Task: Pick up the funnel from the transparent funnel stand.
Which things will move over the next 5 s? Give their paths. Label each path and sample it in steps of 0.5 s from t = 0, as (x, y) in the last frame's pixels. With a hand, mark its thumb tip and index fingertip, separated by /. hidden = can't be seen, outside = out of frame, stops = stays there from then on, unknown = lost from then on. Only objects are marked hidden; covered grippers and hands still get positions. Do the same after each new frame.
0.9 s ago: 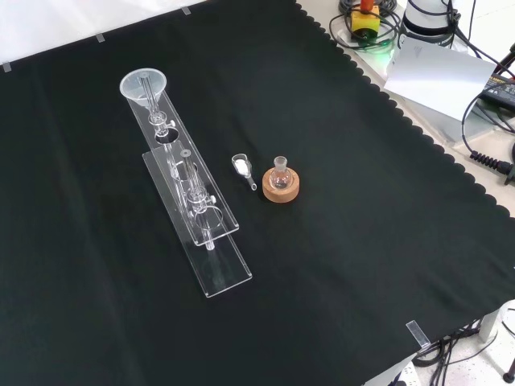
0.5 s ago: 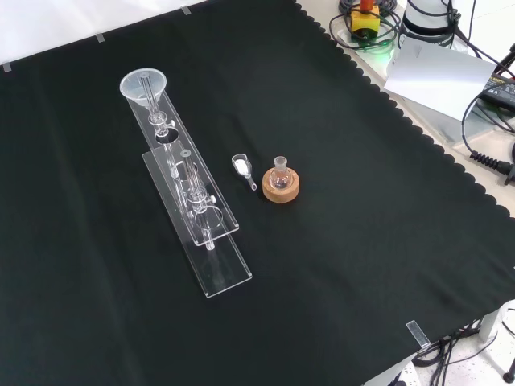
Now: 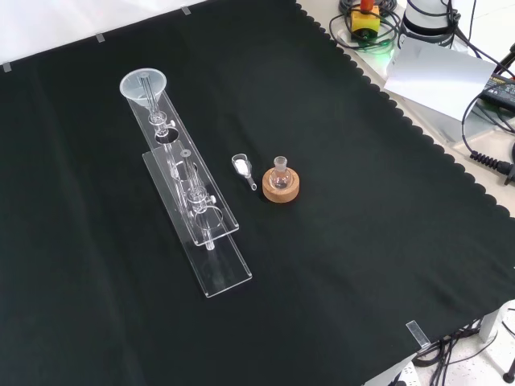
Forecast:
five-fingered robot hand: outside outside outside outside (171, 44)/(101, 39) (167, 57)/(98, 56) (168, 72)/(100, 73) (175, 82)/(107, 84) (177, 87)/(108, 91) (177, 90)/(107, 94) (176, 92)/(106, 98)

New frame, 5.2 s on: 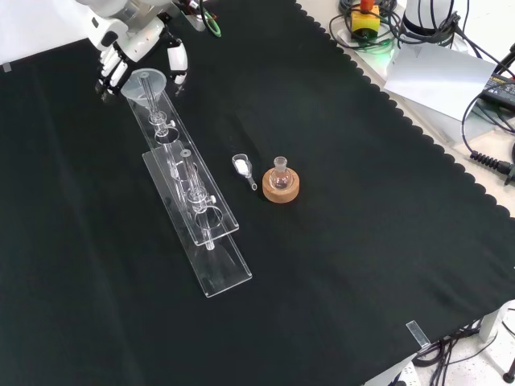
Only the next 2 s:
translucent plastic funnel: (145, 90) (146, 89) (148, 79) (147, 51) (163, 35)
five-fingered robot hand: (176, 92)/(108, 100) (177, 91)/(113, 99) (178, 84)/(115, 89) (177, 57)/(111, 57) (192, 41)/(126, 39)

